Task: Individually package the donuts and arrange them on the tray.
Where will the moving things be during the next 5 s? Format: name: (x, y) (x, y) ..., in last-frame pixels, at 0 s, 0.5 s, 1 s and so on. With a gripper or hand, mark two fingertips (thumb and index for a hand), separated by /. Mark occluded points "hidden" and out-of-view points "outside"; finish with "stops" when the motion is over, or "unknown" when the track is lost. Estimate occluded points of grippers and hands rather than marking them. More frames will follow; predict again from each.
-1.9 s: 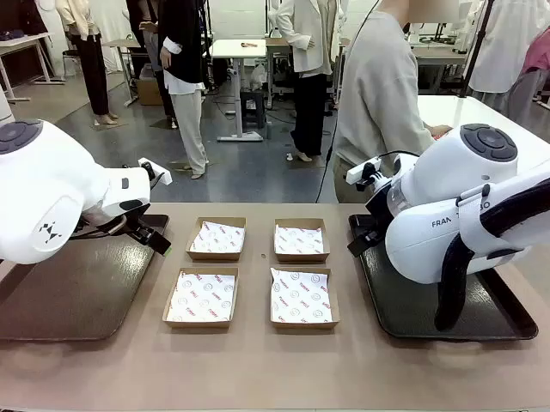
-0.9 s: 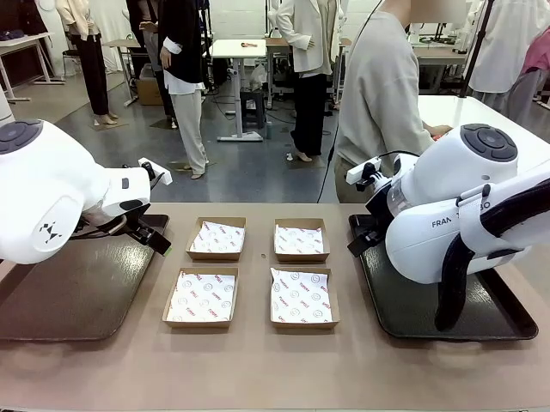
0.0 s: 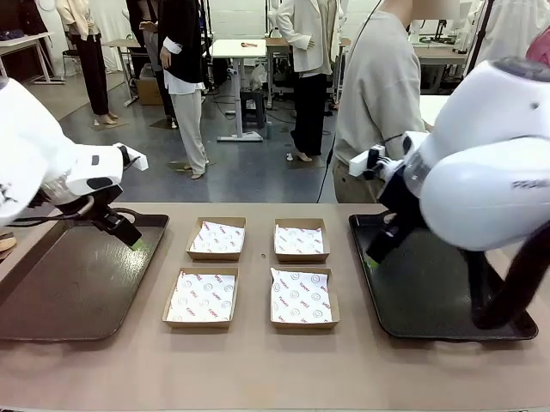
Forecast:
small black serving tray: hidden (467, 151) (462, 141) (457, 131) (430, 131) (400, 137) (346, 138) (292, 139) (262, 146) (261, 157) (257, 163)
yellow frosted donut: hidden hidden hidden (474, 133) (440, 132) (397, 138) (337, 137) (276, 137) (243, 144) (239, 155) (234, 163)
dark donut with white drizzle: hidden hidden hidden (463, 121) (444, 122) (422, 131) (366, 135) (310, 138) (281, 148) (282, 159) (281, 165)
red frosted donut: hidden (443, 139) (437, 130) (432, 120) (413, 117) (397, 122) (354, 124) (311, 126) (289, 134) (290, 143) (284, 147)
chocolate sprinkle donut: hidden hidden hidden (439, 130) (407, 126) (374, 127) (327, 126) (280, 126) (255, 131) (251, 140) (241, 147)
hand on the left: outside outside outside (475, 139)/(490, 148) (426, 135)/(439, 145) (367, 135)/(376, 147) (309, 134)/(310, 142) (250, 133)/(245, 138) (218, 139)/(211, 141) (211, 150)/(202, 152) (199, 159)/(190, 163)
hand on the right: outside (449, 131)/(458, 137) (447, 123)/(455, 126) (445, 115)/(452, 115) (434, 116)/(443, 116) (427, 124)/(438, 128) (381, 132)/(391, 136) (335, 139)/(343, 144) (312, 150)/(318, 154) (318, 159)/(324, 164) (319, 161)/(325, 168)
robot's left gripper: (139, 247)/(110, 228) (128, 253)/(102, 233) (134, 247)/(108, 233) (78, 195)/(80, 221) (49, 186)/(57, 228) (15, 195)/(21, 238) outside outside stops
robot's right gripper: (394, 236)/(366, 261) (446, 261)/(417, 286) (441, 259)/(412, 277) (488, 246)/(482, 223) (505, 250)/(511, 216) (538, 271)/(546, 237) outside outside stops

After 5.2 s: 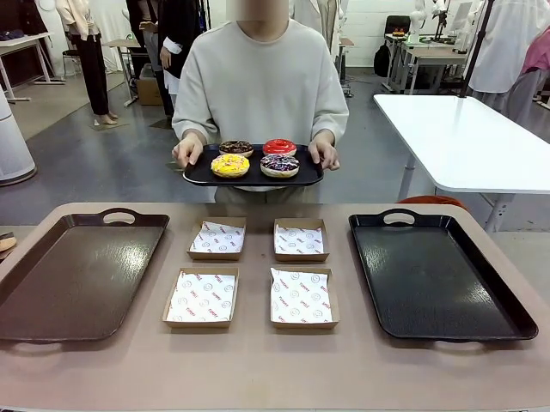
small black serving tray: (253, 165) (251, 170) (251, 165) (260, 160) (263, 160) (265, 159) stops
yellow frosted donut: (230, 166) (227, 171) (227, 166) (237, 161) (240, 161) (243, 160) stops
dark donut with white drizzle: (279, 166) (276, 170) (276, 165) (285, 160) (287, 160) (289, 160) stops
red frosted donut: (279, 148) (275, 153) (275, 148) (283, 144) (286, 144) stops
chocolate sprinkle donut: (235, 149) (232, 154) (232, 149) (241, 145) (244, 145) (247, 144) stops
hand on the left: (192, 163)/(183, 167) (188, 168)/(179, 173) (190, 163)/(180, 168) (200, 158)/(191, 163) (203, 157)/(194, 162) (206, 156)/(198, 161) (207, 157)/(198, 161) stops
hand on the right: (316, 161)/(324, 168) (312, 165)/(320, 172) (312, 160)/(320, 166) (319, 156)/(327, 162) (321, 156)/(329, 162) (323, 156)/(331, 162) stops
robot's left gripper: outside outside outside (62, 196)/(42, 229) (137, 233)/(93, 244) (174, 273)/(131, 275) (186, 294)/(144, 295) (192, 295)/(149, 296) (191, 295)/(149, 296) (181, 301)/(171, 301) (185, 299)/(169, 298)

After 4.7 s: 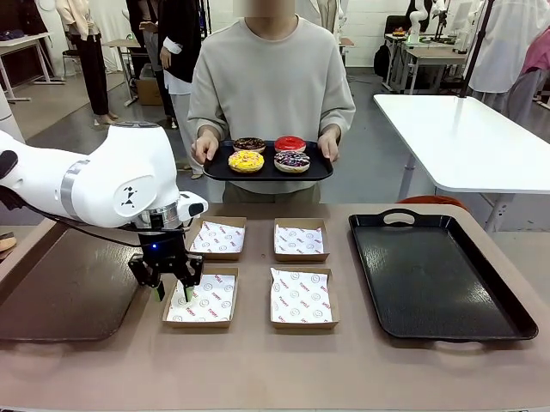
paper-lined cardboard box: (202, 298) (204, 298) (203, 297) (204, 271) (212, 213) (215, 193) stops
yellow frosted donut: (246, 161) (246, 161) (245, 160) (245, 161) (246, 162) (245, 164) (246, 167) (247, 170) (236, 176) (225, 183) (217, 188)
hand on the left: (210, 158)/(202, 163) (210, 158)/(202, 162) (210, 157)/(201, 161) (210, 157)/(201, 161) (211, 157)/(202, 161) (216, 148)/(205, 157) (229, 150)/(224, 159) (250, 171)/(266, 172) (247, 178)/(252, 182) (245, 186)/(239, 193) (239, 189)/(226, 198)
robot's left gripper: (181, 300)/(173, 300) (180, 299)/(173, 298) (177, 297)/(176, 297) (174, 263)/(174, 263) (181, 204)/(181, 204) (185, 180)/(185, 180) stops

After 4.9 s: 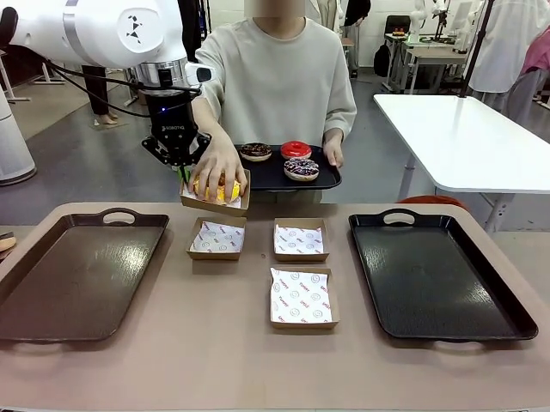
paper-lined cardboard box: (216, 189) (216, 189) (216, 190) (216, 190) (180, 187) (132, 206) (107, 235) (102, 248) (101, 251) (95, 262) (84, 277)
small black serving tray: (276, 167) (271, 167) (266, 167) (261, 168) (265, 165) (272, 163) stops
yellow frosted donut: (217, 188) (219, 190) (222, 192) (222, 192) (189, 191) (142, 210) (117, 239) (112, 252) (112, 255) (106, 267) (95, 283)
dark donut with white drizzle: (301, 169) (296, 169) (290, 168) (286, 167) (289, 165) (295, 163) stops
red frosted donut: (296, 150) (291, 151) (286, 152) (282, 153) (284, 150) (291, 148) stops
chocolate sprinkle donut: (255, 152) (251, 152) (246, 153) (242, 154) (244, 151) (251, 149) stops
hand on the left: (242, 192)/(229, 202) (226, 176)/(215, 182) (210, 161)/(201, 163) (205, 161)/(195, 164) (207, 159)/(198, 164) (215, 157)/(206, 162) stops
hand on the right: (333, 164)/(339, 167) (328, 164)/(334, 167) (323, 163)/(329, 167) (319, 163)/(326, 168) (321, 160)/(328, 165) (328, 158)/(334, 163) stops
robot's left gripper: (187, 181)/(187, 181) (187, 182)/(187, 182) (187, 182)/(187, 182) (187, 182)/(187, 182) (160, 173)/(160, 173) (97, 201)/(97, 201) (73, 235)/(73, 235) (71, 248)/(70, 248) (71, 247)/(70, 247) (70, 254)/(69, 254) (50, 275)/(50, 275)
robot's right gripper: outside outside outside outside (536, 240)/(525, 208) (446, 212)/(410, 190) (395, 232)/(353, 222) (392, 236)/(349, 225) (391, 236)/(348, 226) (383, 256)/(339, 250) (370, 284)/(325, 282)

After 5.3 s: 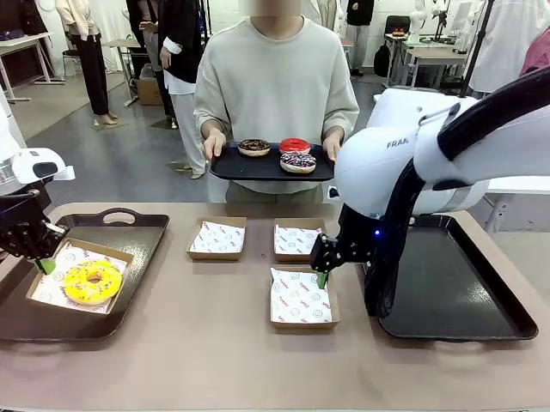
paper-lined cardboard box: (81, 276) (82, 286) (85, 289) (87, 289) (89, 292) (91, 292) (89, 299) stops
paper-lined cardboard box: (303, 298) (303, 298) (303, 298) (303, 298) (303, 298) (303, 298) (304, 298) (305, 299) (305, 289) (317, 239) (327, 195)
yellow frosted donut: (92, 282) (93, 290) (96, 294) (98, 294) (100, 296) (101, 296) (99, 300) stops
robot's left gripper: (49, 271)/(49, 271) (50, 283)/(50, 283) (55, 282)/(54, 282) (56, 283)/(56, 283) (59, 286)/(58, 286) (65, 285)/(55, 285) (78, 282)/(41, 282) (79, 283)/(42, 283) (85, 279)/(41, 281) (51, 227)/(35, 249) outside
robot's right gripper: (365, 288)/(321, 286) (358, 294)/(315, 289) (358, 298)/(315, 293) (359, 300)/(316, 295) (361, 307)/(318, 305) (348, 312)/(325, 311) (338, 313)/(333, 313) (336, 313)/(335, 313) (333, 308)/(332, 308) (355, 251)/(355, 251) (364, 207)/(364, 207)

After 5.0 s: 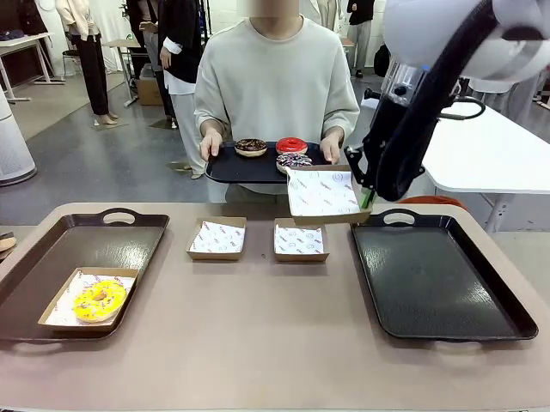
small black serving tray: (270, 163) (270, 162) (269, 161) (269, 162) (270, 163) (273, 165) (278, 168) (276, 170) (266, 171) (253, 173) (254, 172)
dark donut with white drizzle: (294, 164) (294, 162) (293, 162) (293, 161) (295, 149) (309, 137) (325, 185) (324, 192) stops
red frosted donut: (291, 147) (291, 146) (291, 145) (291, 145) (292, 147) (293, 150) (297, 152) (294, 153) (286, 155) (276, 156) (277, 156)
chocolate sprinkle donut: (250, 148) (251, 147) (251, 146) (251, 146) (250, 148) (253, 151) (256, 153) (254, 155) (245, 157) (235, 159) (235, 158)
hand on the left: (215, 154)/(205, 161) (210, 148)/(204, 166) (252, 146)/(266, 136) (290, 165)/(312, 161) (293, 155)/(315, 148) (307, 141)/(331, 132) (336, 175)/(342, 185) (293, 158)/(311, 157) (245, 161)/(253, 160) (197, 168)/(188, 172) (198, 167)/(189, 171)
hand on the right: (328, 159)/(334, 164) (328, 159)/(335, 163) (326, 158)/(333, 163) (326, 158)/(333, 163) (327, 161)/(334, 165) (329, 162)/(336, 167) (332, 163)/(339, 167) (332, 163)/(339, 167) (324, 164)/(331, 168) (313, 166)/(320, 171) (314, 164)/(321, 169)

